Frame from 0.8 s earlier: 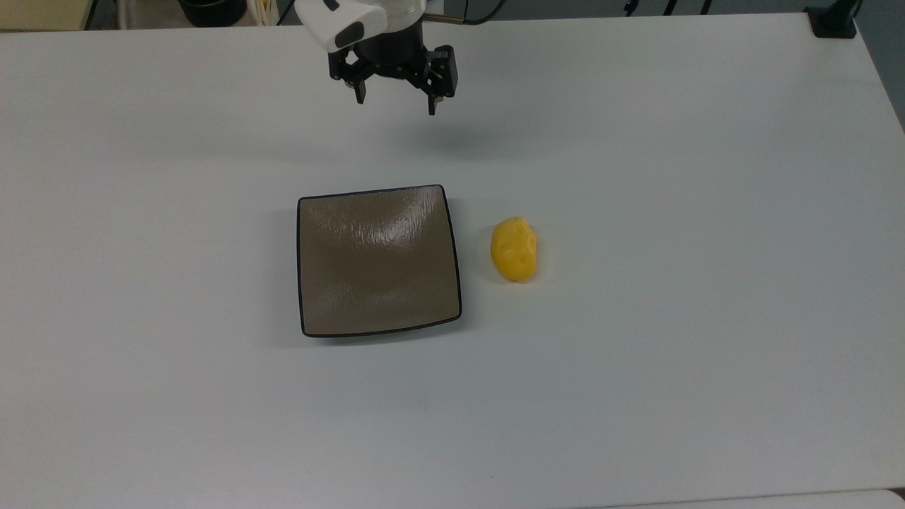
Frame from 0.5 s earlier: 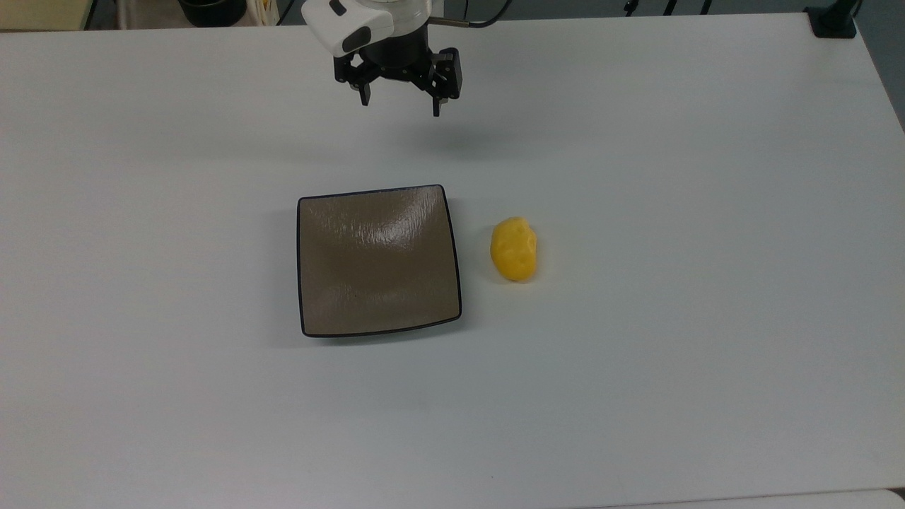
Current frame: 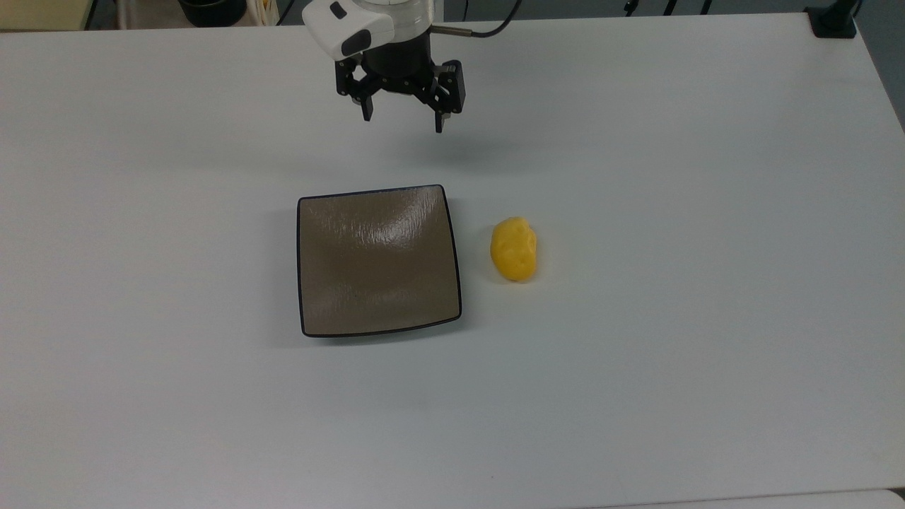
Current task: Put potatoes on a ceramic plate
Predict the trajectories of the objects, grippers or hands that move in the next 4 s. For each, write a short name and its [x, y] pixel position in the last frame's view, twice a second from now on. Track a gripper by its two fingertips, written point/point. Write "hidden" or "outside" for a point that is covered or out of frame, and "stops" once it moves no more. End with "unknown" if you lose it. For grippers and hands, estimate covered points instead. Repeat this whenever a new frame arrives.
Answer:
yellow potato: [515, 249] [515, 249] [515, 249] [516, 250] [520, 253] [489, 260] [428, 266] [365, 245] [378, 250]
gripper: [372, 115]/[437, 126] [437, 175]/[501, 188] [488, 228]/[550, 239] [491, 248]/[543, 257] [499, 254]/[541, 261] [466, 259]/[511, 269] [405, 262]/[456, 278] [384, 256]/[449, 275] [372, 169]/[437, 178]

